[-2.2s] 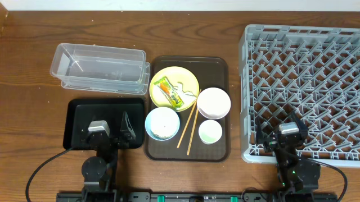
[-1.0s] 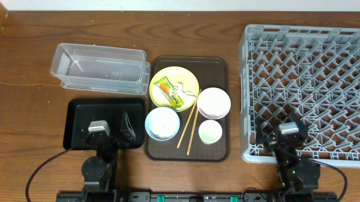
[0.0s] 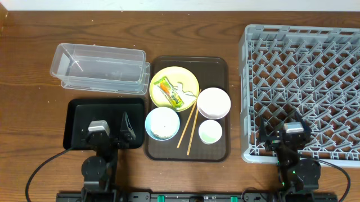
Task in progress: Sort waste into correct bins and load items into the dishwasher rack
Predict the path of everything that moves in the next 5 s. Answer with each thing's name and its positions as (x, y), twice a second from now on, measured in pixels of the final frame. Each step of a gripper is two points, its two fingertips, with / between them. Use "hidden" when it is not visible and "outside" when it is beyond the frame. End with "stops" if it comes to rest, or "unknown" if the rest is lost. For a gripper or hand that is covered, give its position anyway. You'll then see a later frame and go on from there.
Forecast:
green and yellow snack wrapper: (169, 92) (169, 92) (169, 92) (169, 92) (169, 92) (169, 92) (166, 93) (152, 87) (125, 84) (116, 76) (115, 71)
robot's left gripper: (96, 117)/(125, 113) (95, 113)/(124, 108) (108, 115)/(136, 111) (125, 86)/(151, 83) (154, 84)/(179, 81) (158, 90)/(176, 86) (165, 89)/(167, 89) (151, 63)/(153, 62) (103, 56)/(112, 49) (135, 68)/(147, 63) (178, 91)/(191, 86)
robot's right gripper: (261, 116)/(293, 112) (270, 108)/(304, 107) (268, 101)/(301, 100) (267, 100)/(300, 98) (267, 100)/(300, 98) (267, 101)/(300, 100) stops

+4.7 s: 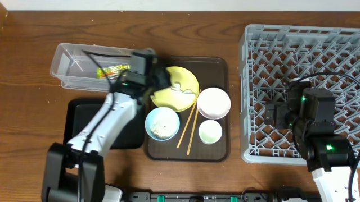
crumpled white tissue: (182, 91) (183, 92) (178, 86) (154, 61) hidden (103, 75) stops
light blue bowl: (163, 123) (163, 123) (163, 123) (163, 123) (163, 123) (163, 123) (163, 123) (164, 122) (160, 119) (133, 108) (130, 110)
white rice: (163, 126) (163, 126) (163, 126) (163, 126) (163, 126) (163, 126) (164, 126) (164, 125) (161, 122) (133, 111) (123, 117)
robot's left gripper: (159, 79)/(172, 75) (182, 94)/(194, 89) (184, 90)/(185, 90) (132, 56)/(133, 55) (111, 65)/(119, 59) (145, 99)/(157, 97) (175, 120)/(186, 123) (180, 127)/(181, 128) (177, 123)/(177, 123) (146, 104)/(147, 104) (133, 104)/(134, 103)

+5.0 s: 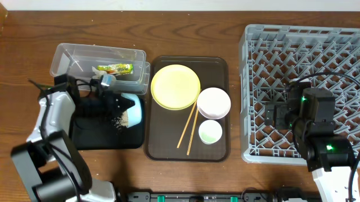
light blue bowl: (130, 110) (122, 107) (116, 105) (116, 103) (115, 103) (118, 105) (140, 114) (156, 117) (162, 119) (163, 122) (164, 125)
white rice: (123, 117) (120, 120) (119, 123) stops
robot's left gripper: (133, 104)/(134, 103) (119, 99)/(119, 98) (111, 98)/(111, 98) (110, 96)/(110, 96) (110, 96)/(110, 96) (110, 97)/(110, 97) (150, 112)/(150, 111) (173, 124)/(173, 124) (170, 119)/(177, 121) (183, 110)/(195, 115) (197, 129)/(204, 132)

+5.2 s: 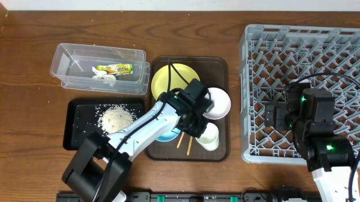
white cup: (208, 136) (199, 99) (199, 78) (209, 87) (211, 86) (214, 80) (267, 78) (285, 96) (300, 117) (309, 130) (309, 131)
robot's left gripper: (200, 131)/(201, 132) (180, 93)/(181, 93) (192, 83)/(193, 83) (200, 90)/(200, 90) (201, 91)/(201, 91) (194, 91)/(200, 85) (164, 89)/(176, 86) (141, 91)/(155, 88) (139, 91)/(154, 88) (135, 100)/(151, 97) (132, 105)/(148, 102)
robot's right gripper: (266, 105)/(299, 104) (266, 93)/(299, 92) (222, 109)/(238, 97) (210, 102)/(217, 82) (211, 100)/(215, 86) (215, 92)/(222, 81) (266, 87)/(281, 86) (312, 113)/(330, 121) (308, 123)/(326, 132) (301, 105)/(325, 119) (243, 76)/(262, 73)

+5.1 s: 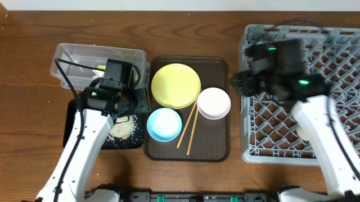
pale pink bowl: (214, 103) (214, 100) (215, 96) (215, 94) (214, 95) (211, 90) (232, 57) (285, 33) (298, 31) (300, 33) (302, 33)
yellow plate: (176, 86) (176, 86) (176, 86) (176, 86) (176, 86) (175, 80) stops
robot's right gripper: (227, 82)/(244, 76) (215, 93)/(226, 89) (221, 97)/(226, 95) (220, 84)/(228, 81) (222, 83)/(230, 80) (225, 85)/(225, 85) (250, 52)/(250, 52) (303, 22)/(303, 22) (311, 27)/(311, 27) (313, 27)/(313, 27) (314, 27)/(314, 27)

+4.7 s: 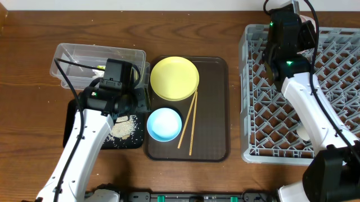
pale pink bowl: (300, 33) (303, 33) (307, 33) (307, 33) (299, 36) (294, 39) (292, 36) (275, 40) (269, 44) (264, 48) hidden
robot's right gripper: (313, 27)/(313, 27) (317, 28)/(317, 28) (319, 28)/(319, 28) (319, 28)/(319, 28) (308, 32)/(308, 32) (305, 29)/(305, 29) (300, 29)/(300, 29) (282, 33)/(282, 33) (276, 46)/(276, 46) (262, 58)/(271, 56) (235, 65)/(246, 62)

